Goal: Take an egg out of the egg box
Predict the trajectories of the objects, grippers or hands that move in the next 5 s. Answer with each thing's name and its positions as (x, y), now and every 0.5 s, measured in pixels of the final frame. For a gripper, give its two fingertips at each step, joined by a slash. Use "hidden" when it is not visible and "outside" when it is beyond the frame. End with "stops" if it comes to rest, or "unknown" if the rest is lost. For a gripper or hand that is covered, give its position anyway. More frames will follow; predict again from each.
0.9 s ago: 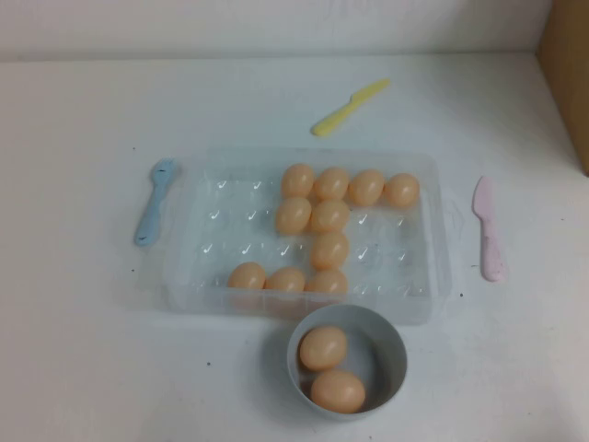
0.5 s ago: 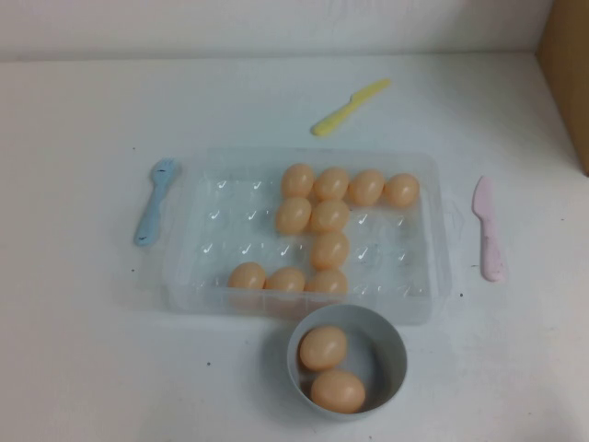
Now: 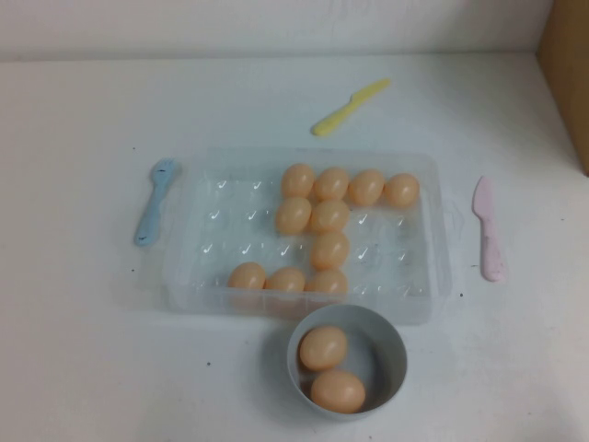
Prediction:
brown egg: (293, 215) (293, 215) (293, 215) (293, 215) (293, 215) (293, 215) (293, 215) (292, 216) (290, 215) (281, 206) (272, 197)
robot's left gripper: outside outside outside outside (53, 321)/(53, 321) (176, 226)/(176, 226) (275, 197)/(277, 199) (284, 201)/(303, 224) (292, 203)/(311, 225) (286, 207)/(304, 229) (281, 207)/(298, 227)

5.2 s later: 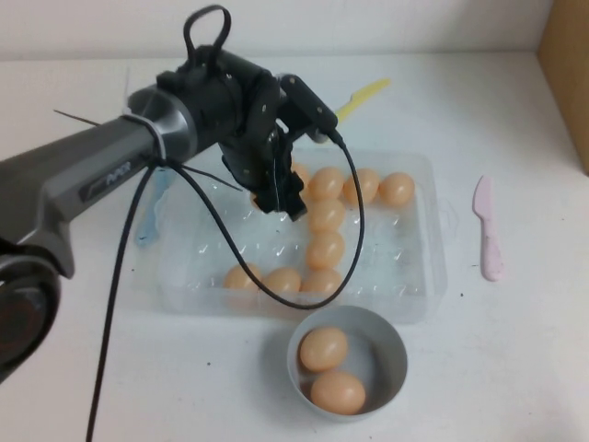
brown egg: (269, 193) (319, 268) (370, 343) (373, 355) (373, 362) stops
robot's left gripper: (264, 182)/(281, 203) (296, 218)/(316, 246) (355, 331)/(373, 364) (366, 336)/(381, 368) (363, 296)/(387, 338) (302, 212)/(302, 213) (175, 251)/(175, 252) (168, 345)/(168, 346) (117, 325)/(117, 325) outside outside

